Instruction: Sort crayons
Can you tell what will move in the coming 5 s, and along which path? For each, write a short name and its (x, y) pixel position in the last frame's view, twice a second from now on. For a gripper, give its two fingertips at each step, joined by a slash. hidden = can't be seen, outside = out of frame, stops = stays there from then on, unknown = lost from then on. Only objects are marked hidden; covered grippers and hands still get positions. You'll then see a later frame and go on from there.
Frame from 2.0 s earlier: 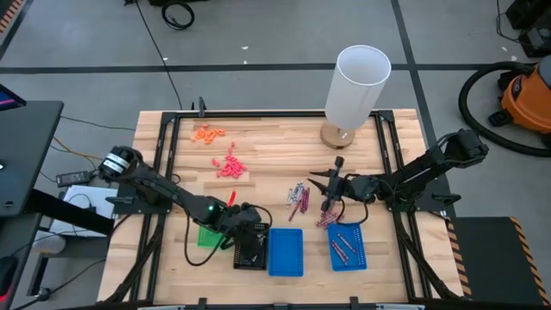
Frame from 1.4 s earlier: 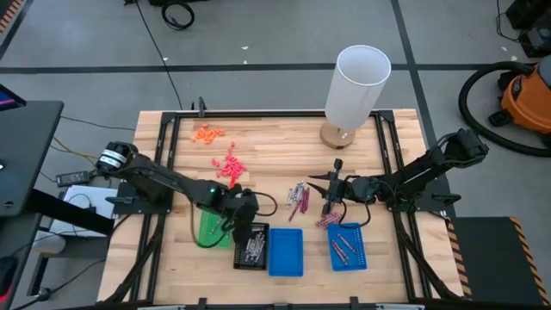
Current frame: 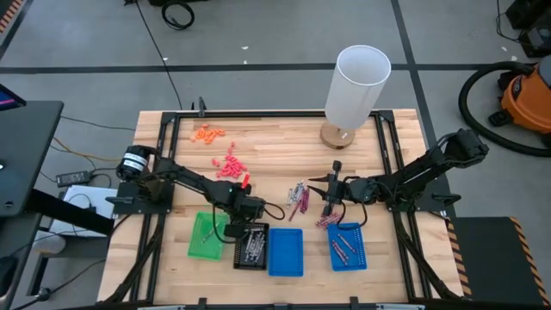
robot's left gripper: (245, 213)/(245, 213) (249, 209)/(249, 209) (245, 214)/(245, 215) (221, 236)/(221, 237) (210, 229)/(211, 232) (216, 222)/(219, 229) (229, 195)/(233, 203) (262, 189)/(264, 197) (274, 193)/(275, 202) (283, 193)/(285, 201) (288, 192)/(289, 200)

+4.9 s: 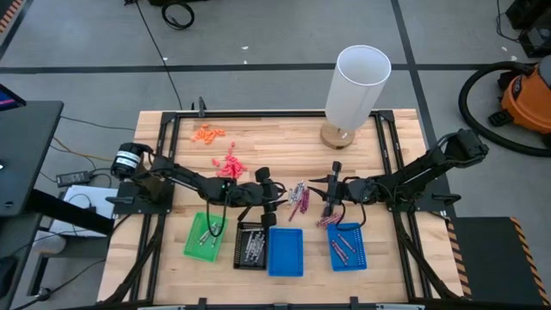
robot's left gripper: (287, 192)/(288, 200) (287, 193)/(288, 201) (288, 194)/(289, 202) (288, 197)/(289, 204) (290, 189)/(291, 197) (287, 185)/(288, 193) (283, 184)/(284, 192) (287, 188)/(289, 195) (298, 190)/(300, 197) (295, 188)/(301, 198) (287, 194)/(293, 204)
robot's right gripper: (307, 186)/(309, 181) (310, 178)/(312, 173) (310, 179)/(312, 174) (310, 180)/(312, 175) (315, 173)/(317, 168) (310, 175)/(312, 171) (312, 189)/(314, 184) (314, 173)/(316, 169) stops

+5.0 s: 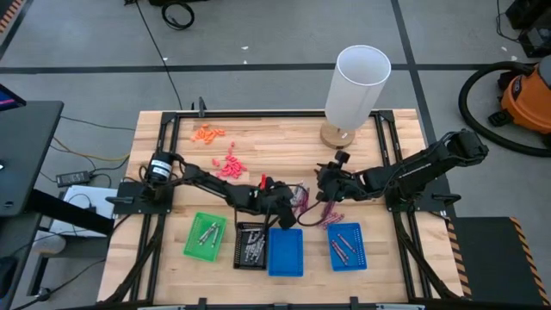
robot's left gripper: (288, 195)/(294, 204) (285, 195)/(291, 204) (282, 192)/(287, 201) (281, 196)/(282, 199) (276, 192)/(276, 192) (262, 196)/(262, 196) (223, 227)/(224, 228) (202, 234)/(202, 234) (203, 226)/(209, 233) (236, 199)/(242, 209) (268, 192)/(273, 200)
robot's right gripper: (315, 169)/(317, 164) (313, 171)/(315, 166) (313, 171)/(315, 166) (313, 171)/(314, 166) (312, 172)/(314, 168) (311, 174)/(313, 169) (307, 171)/(309, 166) (303, 169)/(304, 165) (302, 170)/(304, 165) (303, 173)/(304, 168) (309, 176)/(310, 171)

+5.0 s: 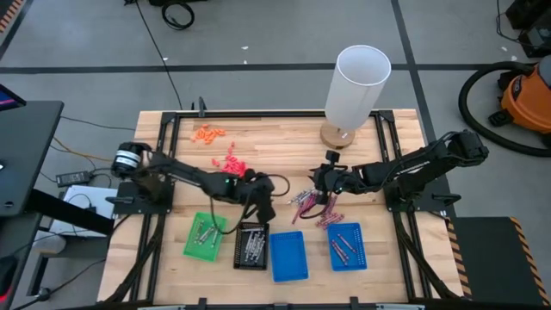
robot's left gripper: (268, 192)/(273, 200) (289, 189)/(293, 197) (295, 185)/(300, 194) (296, 188)/(300, 196) (288, 190)/(290, 196) (278, 191)/(278, 191) (250, 191)/(250, 191) (231, 217)/(231, 217) (204, 237)/(205, 237) (197, 232)/(200, 235) (209, 215)/(215, 221)
robot's right gripper: (309, 176)/(310, 171) (310, 177)/(311, 172) (314, 176)/(315, 171) (315, 176)/(316, 171) (314, 180)/(315, 175) (314, 181)/(315, 176) (314, 182)/(314, 178) (308, 179)/(309, 174) (302, 175)/(303, 170) (298, 177)/(298, 172) (297, 180)/(298, 174)

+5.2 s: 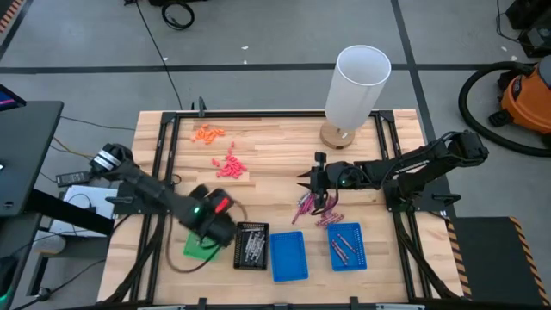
gray crayon: (304, 196) (304, 196) (304, 196) (304, 196) (303, 195) (301, 193) (300, 191) (300, 190) (298, 186) (297, 183) hidden
robot's left gripper: (221, 203)/(228, 211) (277, 178)/(282, 188) (299, 184)/(303, 193) (302, 188)/(305, 197) (299, 190)/(303, 198) (291, 190)/(294, 199) (286, 190)/(288, 199) (300, 182)/(303, 191) (298, 180)/(302, 189) (294, 185)/(295, 188) (287, 187)/(287, 188)
robot's right gripper: (297, 183)/(297, 177) (303, 184)/(303, 179) (320, 171)/(322, 166) (325, 176)/(327, 171) (324, 178)/(326, 173) (323, 179)/(325, 175) stops

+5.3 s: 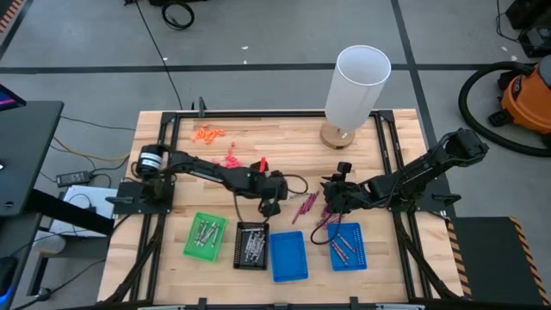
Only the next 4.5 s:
robot's left gripper: (274, 187)/(274, 187) (233, 202)/(233, 203) (216, 220)/(216, 221) (209, 224)/(210, 225) (210, 224)/(215, 228) (233, 201)/(236, 206) (266, 194)/(269, 200) (286, 187)/(288, 193) (298, 189)/(299, 194) (299, 192)/(300, 197)
robot's right gripper: (321, 183)/(322, 178) (320, 181)/(321, 176) (313, 173)/(314, 168) (308, 170)/(309, 165) (307, 170)/(308, 165) (307, 171)/(308, 166) (309, 170)/(310, 165) (311, 174)/(312, 169) (312, 178)/(313, 174) (316, 182)/(317, 177)

